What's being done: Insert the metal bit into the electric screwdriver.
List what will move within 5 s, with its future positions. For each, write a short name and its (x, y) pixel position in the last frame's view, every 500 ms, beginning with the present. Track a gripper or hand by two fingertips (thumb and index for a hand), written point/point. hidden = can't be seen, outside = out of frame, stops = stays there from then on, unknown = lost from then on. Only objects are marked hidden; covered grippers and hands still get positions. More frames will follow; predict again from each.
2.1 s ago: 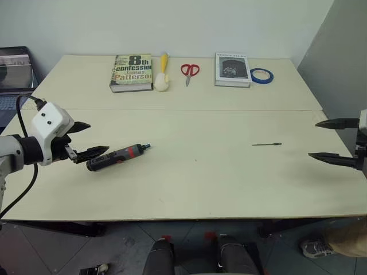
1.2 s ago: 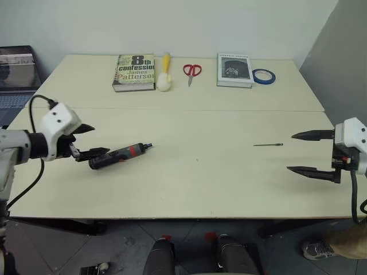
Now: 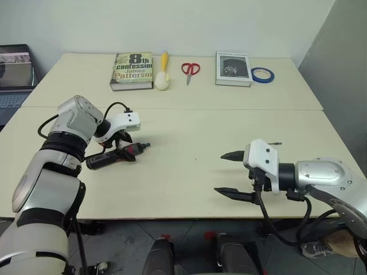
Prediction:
dark gray electric screwdriver: (117, 158) (117, 158) (118, 157) (120, 157) (120, 157) (121, 156) (129, 147) (167, 118) (196, 110) (194, 118) (189, 121)
left gripper: (132, 143)/(136, 160) (135, 144)/(139, 160) (139, 147)/(143, 156) (141, 147)/(144, 154) (141, 147)/(144, 154) (143, 146)/(146, 152) (150, 136)/(154, 142) (178, 101)/(185, 107) (200, 91)/(208, 96) (196, 101)/(204, 106) (189, 103)/(199, 109)
right gripper: (220, 157)/(214, 188) (229, 154)/(222, 186) (236, 150)/(230, 182) (241, 134)/(235, 169) (243, 125)/(236, 162) (243, 127)/(236, 163) (243, 129)/(236, 165) (247, 128)/(239, 164) (256, 119)/(242, 153) (258, 111)/(241, 144) (258, 112)/(242, 145)

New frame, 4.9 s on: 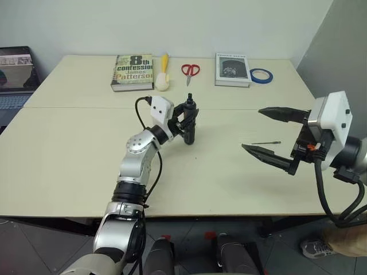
dark gray electric screwdriver: (189, 120) (187, 121) (191, 123) (210, 126) (197, 131) (197, 132) (192, 134) (189, 128) (187, 115) (191, 119) (189, 120)
left gripper: (190, 103)/(199, 109) (187, 104)/(197, 110) (192, 105)/(201, 112) (212, 109)/(221, 116) (197, 114)/(207, 120) (198, 116)/(208, 122) (193, 117)/(203, 123) (190, 111)/(200, 117) (187, 97)/(197, 103) (191, 101)/(201, 107) (189, 102)/(199, 108)
right gripper: (258, 111)/(241, 144) (258, 115)/(243, 149) (268, 114)/(255, 146) (272, 127)/(271, 151) (268, 133)/(268, 155) (268, 135)/(270, 155) (268, 139)/(269, 152) (270, 138)/(271, 144) (275, 128)/(275, 132) (268, 140)/(268, 145) (269, 139)/(270, 148)
human hand: outside outside outside outside outside outside (1, 171)/(3, 197) (1, 172)/(3, 198) outside outside (2, 189)/(15, 182)

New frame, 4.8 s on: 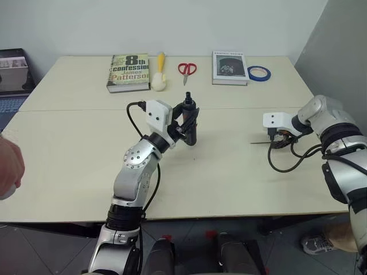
dark gray electric screwdriver: (190, 120) (188, 120) (186, 121) (189, 119) (194, 116) (197, 119) (198, 120) stops
thin metal bit: (265, 143) (264, 144) (263, 145) (254, 132) (240, 109) (248, 80) (235, 73) (222, 66) (209, 62) (204, 66) (203, 71)
left gripper: (189, 101)/(200, 108) (188, 102)/(198, 108) (186, 103)/(197, 109) (189, 100)/(200, 107) (193, 98)/(204, 104) (197, 101)/(207, 107) (198, 103)/(208, 109) (198, 104)/(208, 110) stops
right gripper: (269, 138)/(270, 148) (268, 140)/(269, 147) (267, 143)/(267, 147) (257, 131)/(258, 134) (242, 112)/(243, 114) (243, 88)/(243, 92) (231, 82)/(231, 85) (219, 76)/(218, 79) (207, 71)/(206, 75) (203, 74)/(201, 78) (202, 80)/(201, 84)
human hand: (2, 192)/(17, 184) (2, 185)/(14, 179) (1, 178)/(10, 173) outside outside outside outside outside outside outside outside

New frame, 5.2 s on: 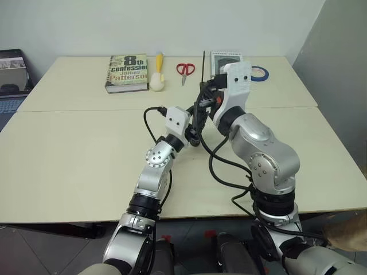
dark gray electric screwdriver: (198, 123) (197, 123) (198, 123) (197, 120) (200, 111) (199, 113) (199, 113) (199, 115) (198, 118) (198, 121) (197, 124)
thin metal bit: (202, 74) (204, 72) (203, 75) (206, 53) (213, 52) (215, 50) (207, 58) (206, 57) (205, 55) (206, 56) (210, 64)
left gripper: (198, 105)/(208, 112) (198, 106)/(208, 112) (198, 106)/(209, 112) (197, 102)/(208, 108) (200, 93)/(210, 99) (200, 96)/(210, 101) (200, 96)/(210, 101) (200, 97)/(210, 103) (200, 100)/(210, 105) (199, 102)/(209, 109) (197, 106)/(207, 112)
right gripper: (201, 83)/(200, 87) (202, 81)/(201, 84) (201, 83)/(200, 87) (204, 63)/(202, 66) (210, 62)/(209, 65) (212, 61)/(211, 64) (205, 67)/(204, 71) (204, 66)/(203, 70) (203, 64)/(202, 68) (204, 66)/(203, 69) (208, 73)/(207, 76)

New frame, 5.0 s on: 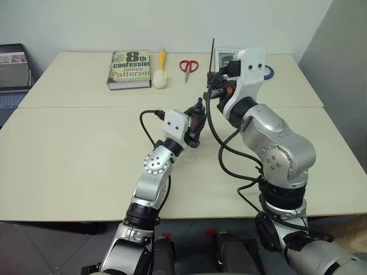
thin metal bit: (210, 64) (204, 69) (202, 74) (201, 76) (204, 77) (202, 77) (201, 77) (201, 77) (202, 79) (202, 81) (202, 82)
right gripper: (208, 73)/(207, 76) (202, 78)/(201, 81) (201, 83)/(200, 87) (200, 85)/(199, 88) (202, 86)/(201, 89) (201, 86)/(199, 89) (200, 86)/(198, 88) (200, 85)/(198, 88) (200, 86)/(199, 89) (201, 88)/(199, 91) (206, 88)/(197, 91)

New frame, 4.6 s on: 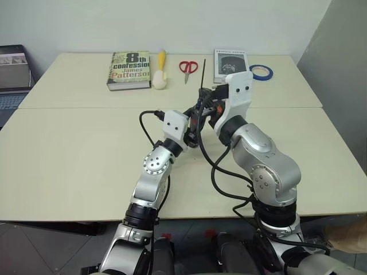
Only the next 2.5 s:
dark gray electric screwdriver: (197, 124) (197, 124) (197, 124) (193, 126) (189, 129) (189, 133)
thin metal bit: (202, 81) (202, 83) (202, 84) (213, 101) (224, 118) (231, 133)
left gripper: (197, 106)/(207, 113) (197, 106)/(207, 113) (197, 106)/(207, 113) (199, 114)/(205, 121) (201, 122)/(204, 130) (204, 131)/(204, 138)
right gripper: (201, 89)/(199, 92) (207, 88)/(196, 90) (216, 86)/(196, 88) (228, 105)/(211, 117) (240, 125)/(227, 147) (249, 139)/(239, 166)

